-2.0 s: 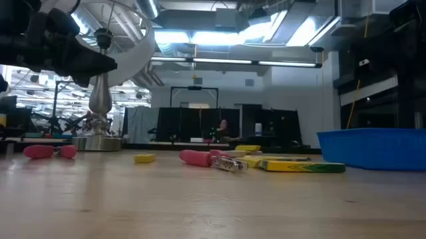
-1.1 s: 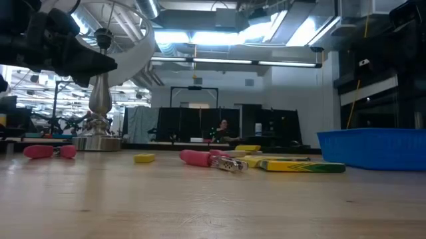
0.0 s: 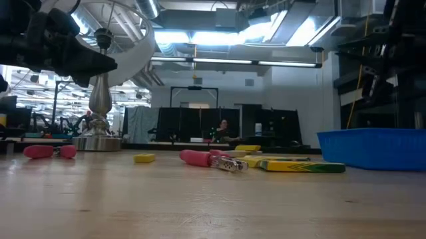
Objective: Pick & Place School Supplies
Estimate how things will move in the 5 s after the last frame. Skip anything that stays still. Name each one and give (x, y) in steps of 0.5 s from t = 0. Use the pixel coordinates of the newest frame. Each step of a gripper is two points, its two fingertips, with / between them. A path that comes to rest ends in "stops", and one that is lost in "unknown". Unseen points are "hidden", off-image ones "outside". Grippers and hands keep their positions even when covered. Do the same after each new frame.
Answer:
robot's left gripper: (117, 67)/(115, 63) (120, 44)/(118, 39) outside outside outside outside outside outside outside outside outside
robot's right gripper: (336, 40)/(335, 47) (340, 10)/(338, 17) outside outside outside outside outside (284, 93)/(287, 99) (273, 117)/(284, 125) (293, 148)/(297, 148) (282, 145)/(287, 147)

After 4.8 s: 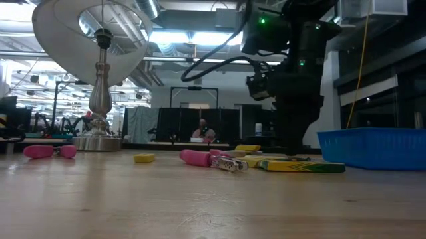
yellow and green crayon box: (278, 160) (278, 160) (276, 158) (272, 142) (291, 100) (403, 48) hidden hidden hidden hidden hidden
robot's right gripper: (287, 147)/(291, 147) (281, 152)/(286, 152) (282, 162)/(287, 160) (253, 139)/(261, 141) (298, 99)/(302, 103) outside outside outside outside outside (308, 4)/(303, 36)

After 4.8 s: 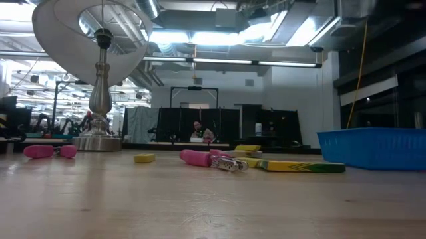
yellow and green crayon box: (302, 167) (302, 167) (302, 167) (302, 167) (298, 166) (309, 154) (398, 104) hidden hidden hidden hidden
robot's right gripper: outside/(359, 11) (304, 85)/(285, 95) (300, 145)/(286, 144) (313, 160)/(298, 157) (308, 165)/(298, 162) (300, 146)/(299, 154) outside outside outside outside outside

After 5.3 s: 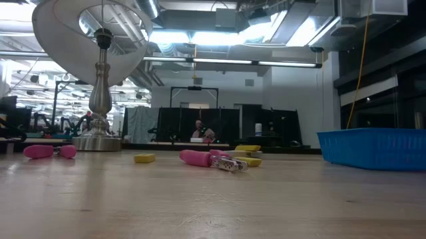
flat gray and yellow box: (242, 154) (242, 154) (242, 154) (242, 154) (242, 154) (242, 154) (249, 148) (275, 122) hidden hidden hidden
yellow eraser: (248, 148) (248, 148) (248, 148) (248, 148) (248, 148) (248, 148) (254, 141) (277, 120) (264, 151) (262, 157) (262, 157)
robot's left gripper: outside outside (199, 21)/(214, 7) (239, 90)/(252, 86) (225, 139)/(239, 137) (222, 154)/(234, 154) (226, 155)/(235, 155) (268, 97)/(274, 86) (252, 6)/outside outside outside
robot's right gripper: outside (326, 41)/(336, 62) outside/(322, 2) outside outside outside outside outside outside outside outside

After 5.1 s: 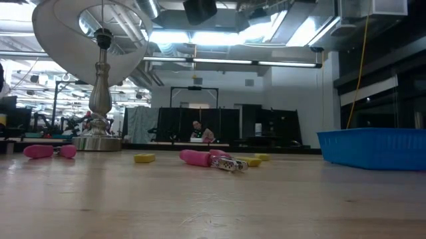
robot's left gripper: outside outside outside outside (131, 12)/outside (139, 12)/outside (143, 14)/outside (142, 14)/outside outside (73, 89)/(97, 87) (75, 117)/(100, 115)

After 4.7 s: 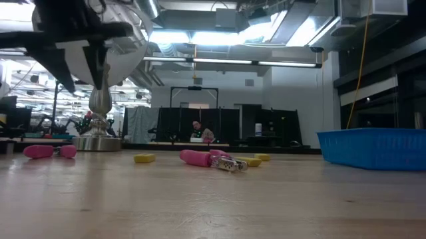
pink-handled hole punch: (51, 151) (51, 151) (50, 151) (49, 151) (50, 151) (56, 151) (60, 151) hidden hidden hidden hidden
robot's left gripper: (74, 92)/(99, 89) (73, 144)/(100, 141) (63, 143)/(92, 139) (68, 141)/(88, 140) (66, 148)/(85, 148) (65, 156)/(82, 156) (100, 144)/(104, 142) outside outside outside outside

